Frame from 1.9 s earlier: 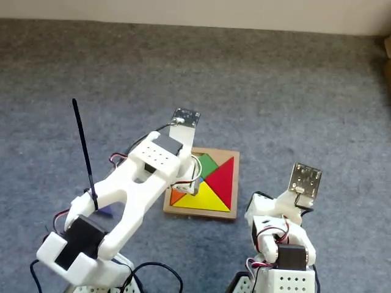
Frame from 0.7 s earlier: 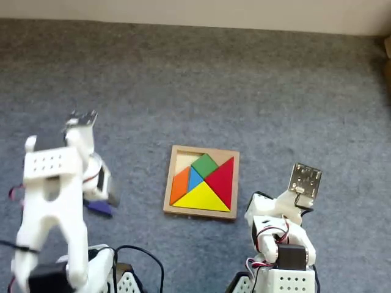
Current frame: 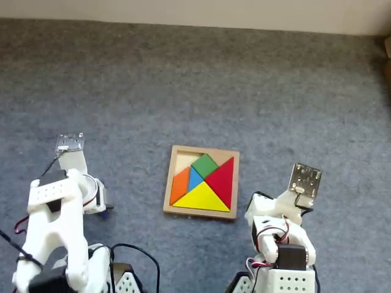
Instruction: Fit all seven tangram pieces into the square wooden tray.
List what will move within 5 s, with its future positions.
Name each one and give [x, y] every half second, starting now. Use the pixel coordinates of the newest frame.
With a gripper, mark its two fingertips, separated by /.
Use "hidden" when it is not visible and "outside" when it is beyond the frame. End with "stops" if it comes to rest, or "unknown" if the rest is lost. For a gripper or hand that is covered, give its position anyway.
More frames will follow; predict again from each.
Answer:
purple triangle tangram piece: [97, 200] [101, 195] [112, 180] [118, 171] [119, 171] [119, 171] [119, 172] [119, 172] [120, 172] [126, 169] [143, 164]
left gripper: [86, 206]/[113, 208] [89, 199]/[112, 206] [101, 183]/[130, 190] [108, 173]/[140, 180] [108, 171]/[137, 181] [108, 169]/[135, 183] [109, 167]/[134, 181] [109, 167]/[134, 180] [111, 167]/[131, 178] [117, 164]/[136, 175] [136, 158]/[154, 170]

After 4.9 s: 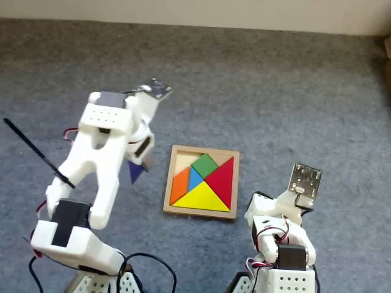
purple triangle tangram piece: [137, 166] [167, 157] [173, 156] [179, 156] [180, 156] [181, 156] [181, 156] [181, 155] [181, 161] stops
left gripper: [129, 160]/[148, 172] [160, 151]/[177, 162] [165, 152]/[187, 161] [170, 152]/[197, 161] [169, 155]/[192, 162] [168, 157]/[188, 163] [165, 157]/[184, 160] [158, 152]/[174, 154] [164, 152]/[177, 154] [168, 154]/[182, 156] [164, 154]/[180, 156]

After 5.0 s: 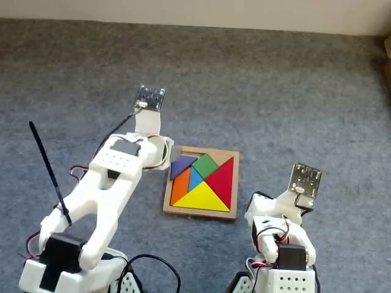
left gripper: [164, 154]/[180, 156] [169, 156]/[185, 158] [175, 158]/[189, 159] [174, 159]/[187, 161] [164, 161]/[174, 163] [156, 155]/[166, 156] [147, 148]/[158, 147] [134, 175]/[144, 175] [126, 193]/[135, 194] [126, 198]/[135, 200] [126, 203]/[134, 205]
right gripper: [275, 206]/[282, 209] [275, 206]/[282, 209] [275, 206]/[282, 209] [275, 206]/[282, 209] [275, 206]/[282, 209] [275, 206]/[282, 209] [275, 206]/[282, 209] [274, 211]/[282, 213] [274, 213]/[281, 216] stops

